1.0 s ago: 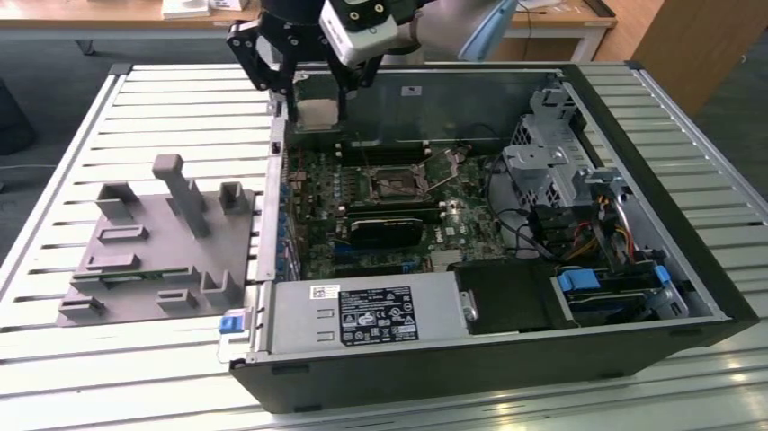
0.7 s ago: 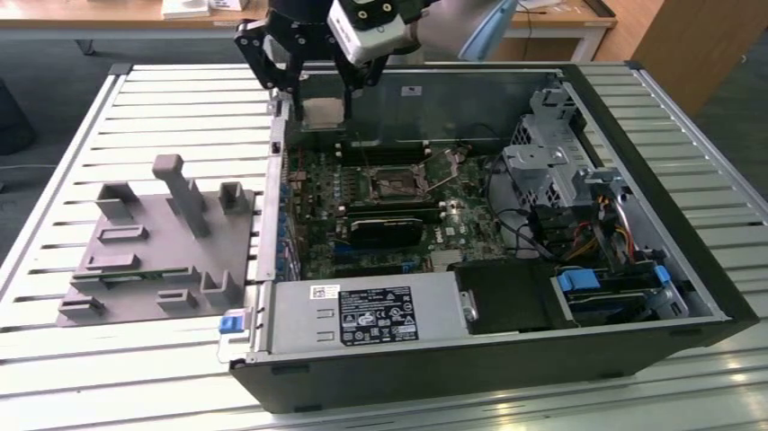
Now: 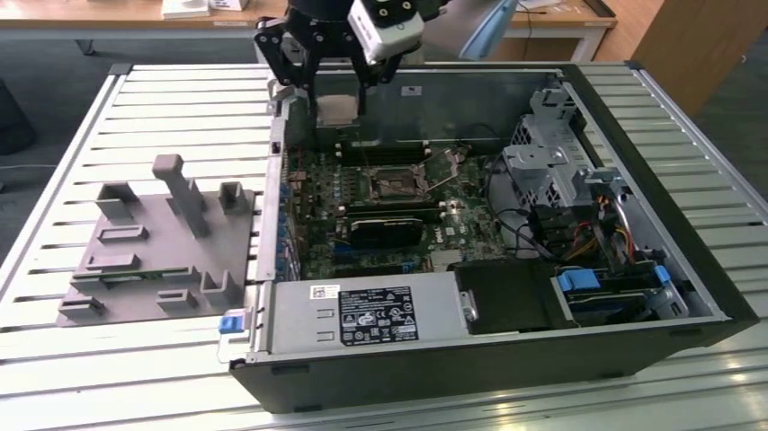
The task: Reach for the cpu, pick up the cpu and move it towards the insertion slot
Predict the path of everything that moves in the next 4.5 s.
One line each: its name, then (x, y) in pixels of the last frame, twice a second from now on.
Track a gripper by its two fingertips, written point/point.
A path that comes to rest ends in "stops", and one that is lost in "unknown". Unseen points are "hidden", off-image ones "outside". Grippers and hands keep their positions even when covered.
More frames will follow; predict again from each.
square silver CPU: (337, 111) (352, 110) (368, 109) (382, 107) (391, 102) (399, 98) (406, 94) (416, 91) stops
gripper: (359, 111)/(319, 112) (373, 110)/(333, 111) (389, 109)/(350, 110) (404, 109)/(366, 110) (412, 104)/(374, 105) (416, 99)/(379, 100) (426, 96)/(389, 97) (435, 93)/(399, 94) stops

